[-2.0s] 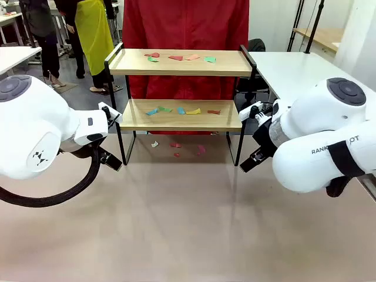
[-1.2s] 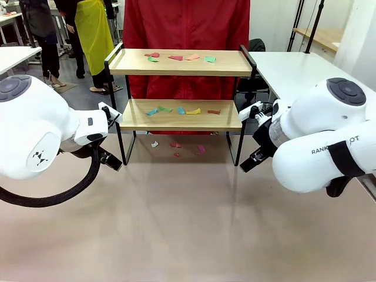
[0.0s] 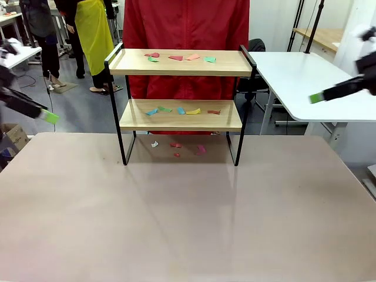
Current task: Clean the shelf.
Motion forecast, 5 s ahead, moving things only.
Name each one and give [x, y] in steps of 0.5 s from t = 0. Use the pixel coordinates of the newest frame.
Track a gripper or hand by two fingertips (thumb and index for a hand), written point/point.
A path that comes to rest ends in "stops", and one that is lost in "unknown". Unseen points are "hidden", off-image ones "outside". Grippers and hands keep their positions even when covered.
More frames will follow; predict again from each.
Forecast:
turquoise microfiber duster: hidden hidden hidden hidden hidden hidden hidden hidden [126, 95] [107, 80] [104, 75]
hand on the left: outside outside outside outside outside outside outside outside [107, 103]/[114, 110] [91, 80]/[98, 93] [89, 73]/[97, 86]
robot's left gripper: [59, 123]/[50, 113] [23, 113]/[27, 103] [23, 114]/[27, 104] [25, 109]/[30, 99] [23, 114]/[32, 100] [24, 117]/[34, 103] stops
robot's right gripper: [325, 94]/[308, 99] [354, 104]/[343, 109] [353, 104]/[341, 109] [355, 100]/[347, 105] [352, 106]/[346, 113] [359, 101]/[353, 109] stops

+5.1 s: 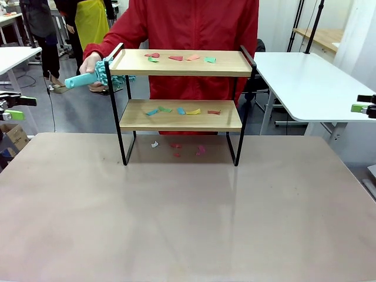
turquoise microfiber duster: [105, 75] [105, 70] [102, 72] [99, 74] stops
hand on the left: [89, 72]/[98, 85] [90, 69]/[99, 83] [87, 72]/[96, 84] [85, 74]/[94, 86] [84, 75]/[94, 87] [84, 76]/[94, 88] [84, 77]/[94, 89] stops
robot's left gripper: [24, 117]/[36, 103] [24, 117]/[36, 103] [22, 109]/[33, 97] [12, 47]/[13, 43] [37, 40]/[24, 32] [68, 64]/[50, 57] [72, 64]/[52, 57] [76, 80]/[49, 73] [83, 95]/[56, 88] [75, 93]/[71, 92] [78, 96]/[72, 95]

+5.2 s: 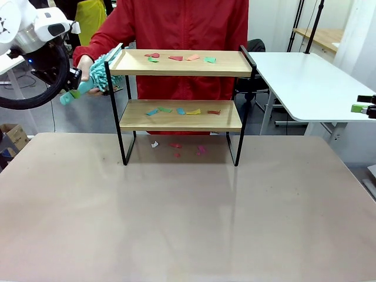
turquoise microfiber duster: [99, 76] [101, 80] [102, 81] [90, 82] [57, 87] [37, 120] [25, 157] [22, 172] stops
hand on the left: [85, 80]/[96, 90] [75, 69]/[74, 70] outside outside outside outside outside outside outside outside [178, 130]/[175, 139]
robot's left gripper: [77, 96]/[73, 96] [77, 97]/[73, 97] [78, 98]/[74, 97] [63, 96]/[59, 95] outside outside outside outside stops

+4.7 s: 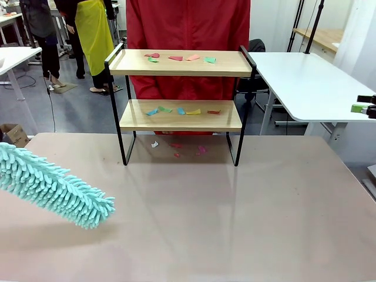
turquoise microfiber duster: [23, 172] [23, 172] [23, 172] [25, 172] [62, 170] [112, 168] [153, 165] [168, 165] [178, 163] [190, 160] [207, 157]
robot's left gripper: outside outside outside outside outside [26, 154]/[28, 150] [89, 171]/[88, 168] [100, 171]/[98, 168] [127, 171]/[125, 168] [153, 178]/[150, 175] [183, 176]/[179, 174]

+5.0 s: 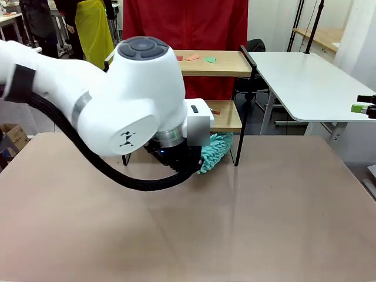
turquoise microfiber duster: [207, 157] [210, 150] [214, 146] [216, 154] [216, 158] [205, 163] [176, 163] [147, 163] [132, 162] [136, 160] [152, 159]
robot's left gripper: [183, 176]/[179, 174] [195, 169]/[191, 168] [204, 170]/[200, 170] [209, 183]/[205, 183] [209, 186]/[205, 185] [198, 197]/[194, 196] [176, 197]/[172, 197] [143, 195]/[139, 195] [118, 193]/[113, 193] [123, 191]/[119, 191] [148, 177]/[144, 176]

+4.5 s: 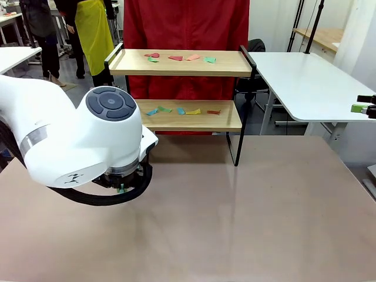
turquoise microfiber duster: [136, 160] [152, 159] [168, 158] [184, 156] [147, 182] [73, 202] [59, 166] stops
hand on the right: outside outside outside outside outside outside outside outside [206, 106]/[210, 113] [203, 92]/[205, 99] [198, 69]/[197, 75]
robot's left gripper: [123, 191]/[119, 191] [148, 177]/[144, 176] [158, 176]/[155, 175] [139, 175]/[136, 174] [86, 190]/[84, 188] outside outside stops

